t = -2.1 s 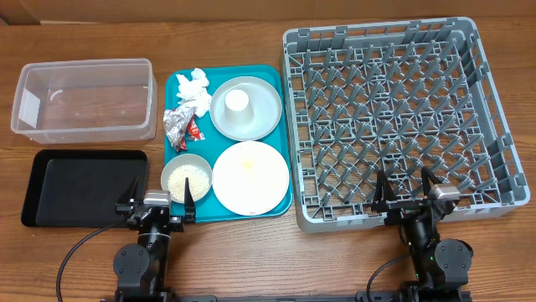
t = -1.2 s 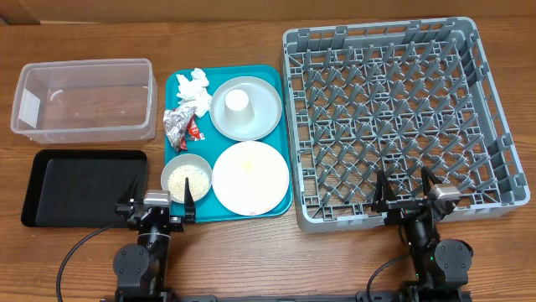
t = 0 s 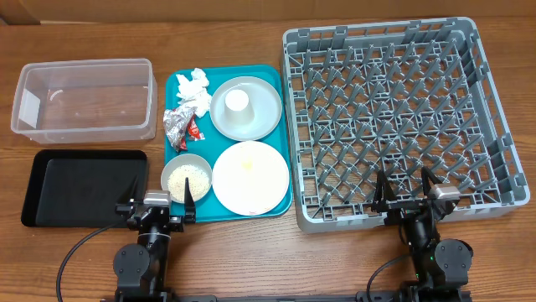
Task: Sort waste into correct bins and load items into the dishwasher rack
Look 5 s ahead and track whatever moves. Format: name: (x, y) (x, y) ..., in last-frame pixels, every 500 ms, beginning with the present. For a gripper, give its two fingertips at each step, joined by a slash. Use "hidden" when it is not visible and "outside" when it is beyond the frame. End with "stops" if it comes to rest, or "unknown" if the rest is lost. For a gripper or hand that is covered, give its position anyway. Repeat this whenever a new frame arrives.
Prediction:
robot's right gripper: (380, 172)/(422, 168) (380, 172)/(422, 168) (380, 172)/(422, 168) (365, 181)/(404, 167) (381, 152)/(424, 145) (342, 106)/(374, 102) (255, 166)/(281, 156) (253, 177)/(274, 168) (248, 185)/(264, 178) (249, 181)/(257, 177) (251, 174)/(255, 172)

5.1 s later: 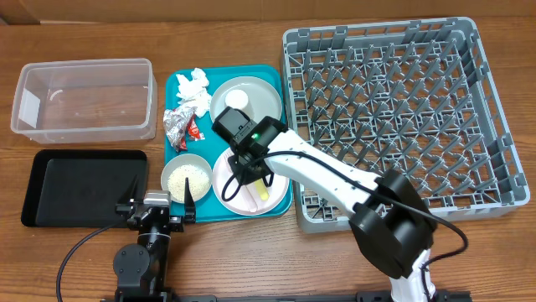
yellow plastic utensil: (254, 169) (280, 122) (292, 138) (301, 151) stops
white plastic fork: (245, 180) (245, 180) (245, 180) (245, 180) (245, 180) (246, 178) (252, 165) (263, 153) (281, 145) (298, 136) (305, 134)
robot's right gripper: (249, 171)/(254, 169) (281, 124)/(286, 123) (305, 130)/(313, 129) (254, 166)/(267, 159) (233, 187)/(249, 177) (243, 186)/(248, 183) (247, 177)/(252, 175) (279, 127)/(285, 125) (307, 126)/(319, 123) (287, 115)/(302, 111) (314, 98)/(317, 98)

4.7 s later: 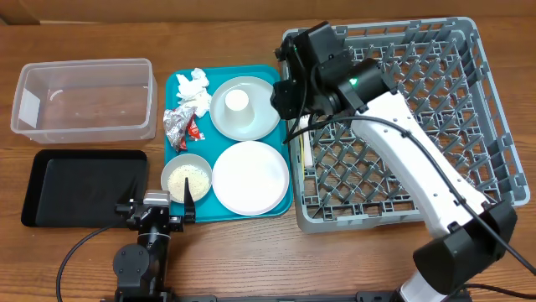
white plastic fork: (305, 133) (305, 134) (306, 136) (307, 135) (309, 136) (310, 138) stops
robot's right gripper: (275, 104)/(288, 101) (319, 109)/(320, 109) (301, 125)/(301, 125) (296, 111)/(302, 110) (299, 108)/(314, 106) (255, 98)/(273, 91) (228, 105)/(255, 92) (225, 109)/(252, 93) (223, 113)/(248, 98) (227, 107)/(245, 96) (235, 110)/(254, 98)

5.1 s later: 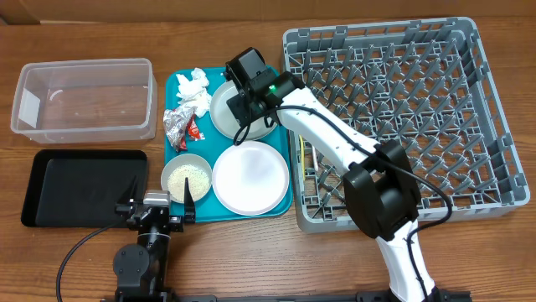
white cup: hidden (255, 81) (330, 99) (366, 119) (376, 141) (373, 154) (368, 159) stops
robot's right gripper: (238, 111)/(257, 99) (251, 79)/(276, 67) (332, 86)/(358, 81) (373, 92)/(401, 92) (368, 123)/(393, 124) (365, 138)/(391, 140) (360, 135)/(399, 137) (314, 134)/(346, 127) (239, 169)/(267, 146) (228, 203)/(244, 188) (235, 213)/(249, 200)

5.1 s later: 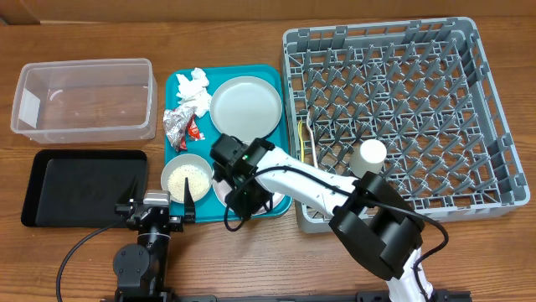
pale pink plate: (250, 178) (250, 172) (255, 173) (255, 174) (255, 174) (252, 176) (253, 174) (253, 174) (252, 174) (252, 173) (254, 167)
robot's right gripper: (240, 217)/(252, 205) (243, 211)/(247, 207) (245, 212)/(247, 209) (246, 211)/(246, 211) (247, 216)/(252, 210) (237, 213)/(245, 204) (233, 211)/(236, 207) (233, 207)/(233, 206) (236, 206)/(236, 206) (237, 206)/(237, 206) (231, 196)/(231, 196)

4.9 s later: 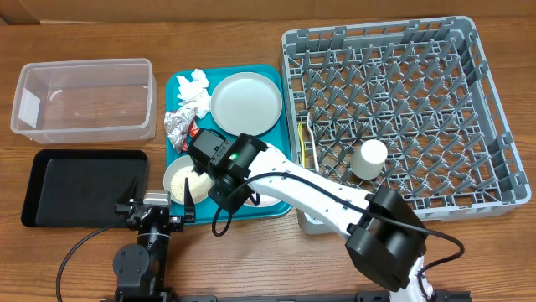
pale pink plate: (251, 173) (263, 142) (275, 111) (287, 80) (360, 57) (389, 52) (386, 62) (389, 75) (391, 86) stops
robot's right gripper: (232, 198)/(232, 198) (221, 184)/(221, 184) (219, 151)/(219, 151) (272, 86)/(272, 86) (354, 68)/(354, 68) (390, 57)/(390, 57) (380, 64)/(380, 64) (380, 68)/(380, 68) (388, 71)/(400, 71) (361, 63)/(376, 57) (286, 94)/(303, 79)

